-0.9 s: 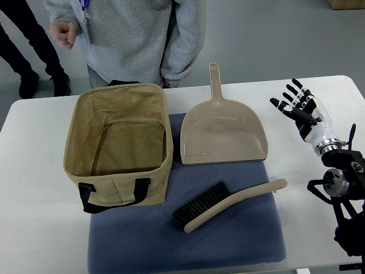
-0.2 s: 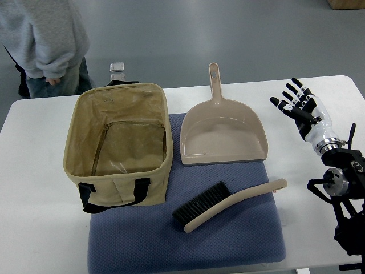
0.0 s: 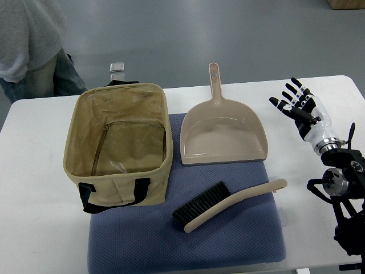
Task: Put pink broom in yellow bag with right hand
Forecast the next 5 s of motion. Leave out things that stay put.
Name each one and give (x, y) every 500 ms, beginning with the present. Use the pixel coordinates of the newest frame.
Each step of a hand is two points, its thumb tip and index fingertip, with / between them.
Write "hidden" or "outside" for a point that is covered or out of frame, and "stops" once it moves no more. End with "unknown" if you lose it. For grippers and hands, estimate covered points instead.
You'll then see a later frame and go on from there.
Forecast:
white and black robot hand: (278, 105)/(270, 99) (279, 104)/(271, 98) (276, 101)/(269, 95) (263, 109)/(277, 96) (264, 140)/(262, 118) (265, 170)/(246, 140) (269, 195)/(235, 159) (271, 202)/(235, 169) (260, 200)/(231, 174) (254, 200)/(233, 185) (252, 198)/(237, 191)

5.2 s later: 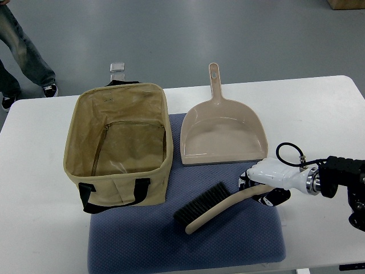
pink broom with black bristles: (224, 204) (223, 200) (237, 140) (242, 63) (163, 71) (130, 127) (140, 132) stops
white and black robot hand: (253, 197)/(240, 191) (252, 188)/(240, 181) (269, 125)/(258, 118) (281, 46)/(269, 38) (197, 45)/(183, 38) (154, 95)/(138, 88) (164, 103)/(128, 73) (208, 87)/(203, 63) (249, 75)/(270, 58) (270, 87)/(289, 84) (276, 88)/(296, 87)

